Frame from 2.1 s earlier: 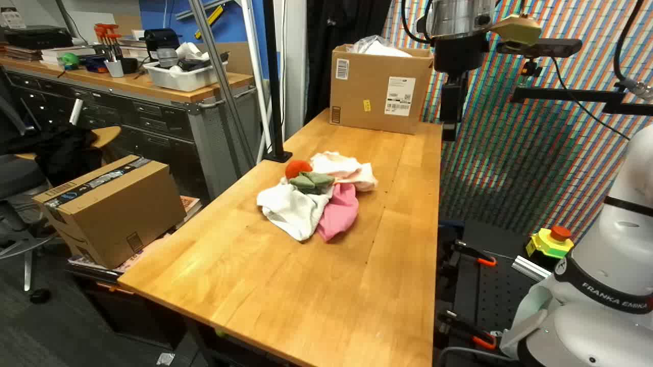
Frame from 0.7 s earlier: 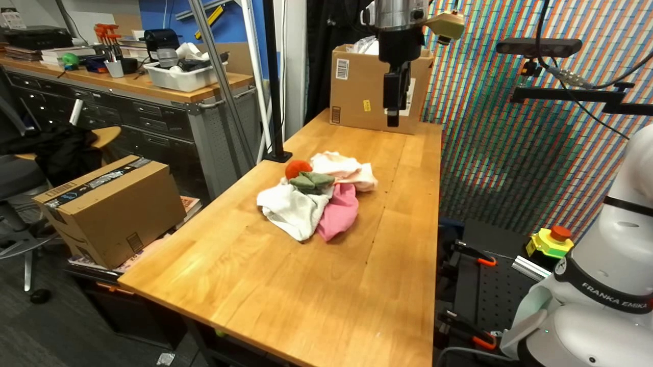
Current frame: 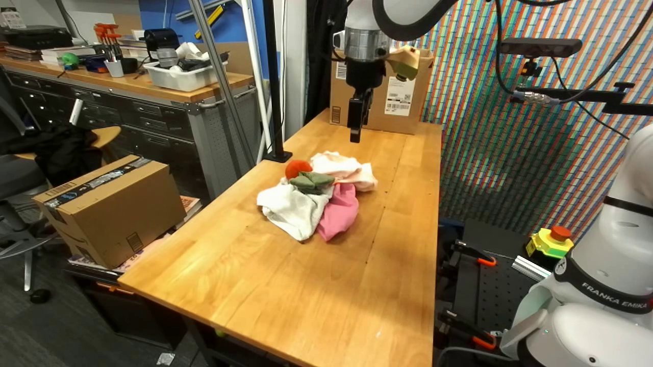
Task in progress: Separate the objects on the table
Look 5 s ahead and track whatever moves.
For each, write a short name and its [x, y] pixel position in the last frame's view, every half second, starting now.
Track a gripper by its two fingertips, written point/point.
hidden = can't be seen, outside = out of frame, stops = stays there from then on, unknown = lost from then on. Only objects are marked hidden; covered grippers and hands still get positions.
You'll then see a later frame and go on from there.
peach cloth: [344, 171] [344, 171] [344, 172] [345, 172] [345, 172] [345, 173] [346, 173] [346, 173] [343, 163] [344, 144] [354, 125]
gripper: [362, 124]/[355, 141] [353, 140]/[346, 157] [345, 151]/[338, 167] [339, 151]/[332, 168] [341, 157]/[334, 173] [343, 160]/[337, 177] [347, 169]/[344, 177] [352, 172]/[351, 173] [354, 159]/[353, 160] [358, 112]/[357, 113] [374, 73]/[373, 75]

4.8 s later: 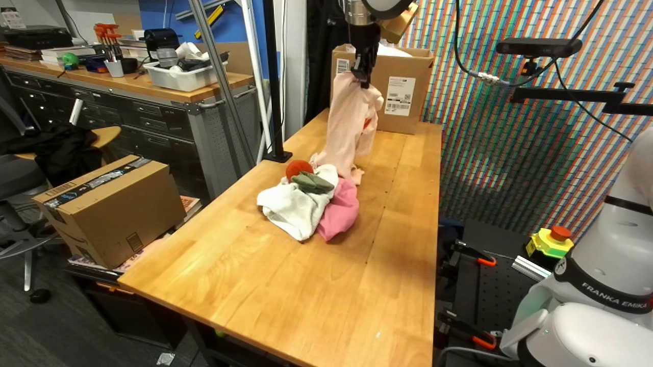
peach cloth: [349, 128] [362, 119] [390, 113] [418, 107] [414, 111] [412, 118] [408, 134] [404, 149] stops
gripper: [366, 85]/[365, 86] [392, 63]/[391, 64] [426, 52]/[425, 53] [449, 43]/[447, 43] [434, 50]/[433, 50] [432, 55]/[430, 56] [440, 53]/[422, 60] [414, 69]/[388, 79] [376, 98]/[355, 110] [350, 124]/[337, 142] [322, 140]/[314, 161]

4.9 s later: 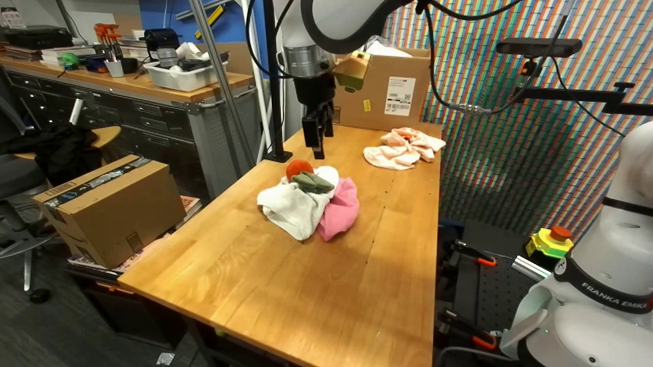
red and green plush vegetable: [308, 177] [308, 177] [308, 177] [308, 177] [308, 177] [308, 177] [308, 177] [308, 177] [309, 173] [308, 160] [305, 128]
gripper: [329, 136]/[320, 157] [307, 146]/[293, 165] [309, 148]/[289, 164] [310, 158]/[287, 173] [315, 167]/[293, 182] [317, 166]/[295, 181] [314, 166]/[292, 180] [312, 170]/[297, 179] [306, 170]/[301, 173] [308, 148]/[303, 151] [309, 114]/[304, 117]

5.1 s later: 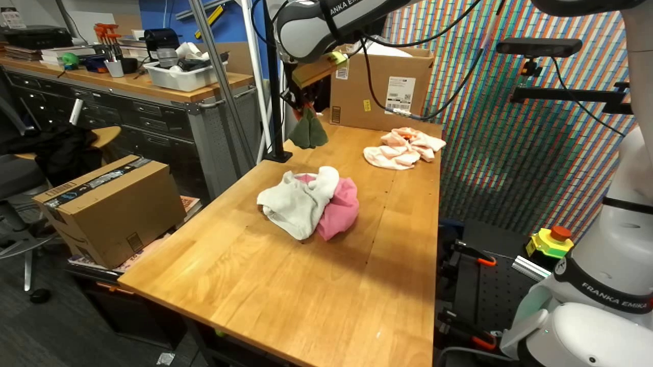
red and green plush vegetable: [305, 123] [316, 113] [330, 99] [327, 100] [325, 102] [320, 120] [317, 139] [318, 140] [318, 140] hidden hidden
gripper: [309, 112]/[304, 115] [319, 101]/[314, 103] [334, 87]/[329, 89] [336, 82]/[331, 84] [331, 90]/[324, 92] [336, 87]/[317, 95] [339, 86]/[319, 96] [336, 94]/[317, 105] [322, 113]/[304, 126] [321, 145]/[307, 161] [326, 180]/[316, 200]

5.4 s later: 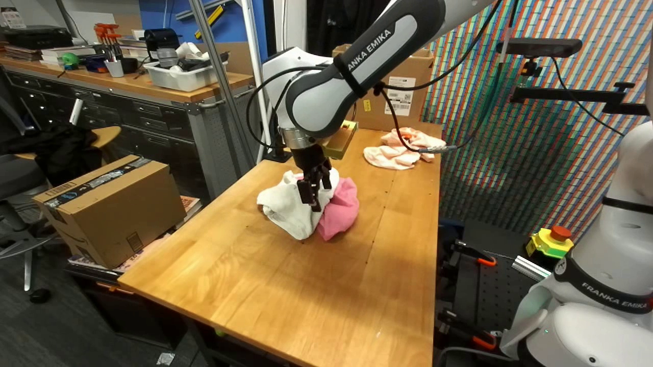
white towel: [297, 203] [297, 203] [297, 203] [296, 202] [294, 199] [298, 180] [294, 161] [285, 176] [304, 211] [338, 245] [365, 276]
gripper: [327, 188]/[318, 209] [322, 185]/[311, 206] [321, 190]/[310, 211] [319, 197]/[312, 211] [314, 196]/[312, 199] [306, 162]/[304, 165] [297, 129]/[295, 131] [287, 139]/[284, 141] [303, 174]/[302, 175] [348, 202]/[349, 203] [375, 238]/[377, 240]

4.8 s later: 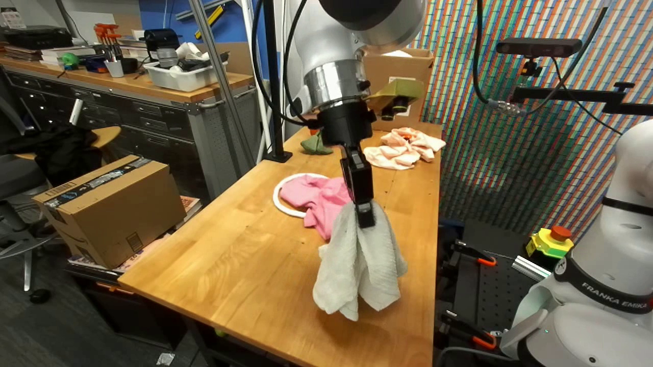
white towel: [358, 262] [365, 287] [366, 304] [367, 311] stops
gripper: [367, 223]/[368, 225] [380, 250]/[381, 251] [376, 247]/[382, 254] [350, 213]/[355, 230] [327, 185]/[325, 208] [321, 168]/[311, 193] [326, 163]/[311, 184] [321, 170]/[302, 190] [317, 180]/[296, 195] [319, 187]/[298, 200] [323, 191]/[301, 204]

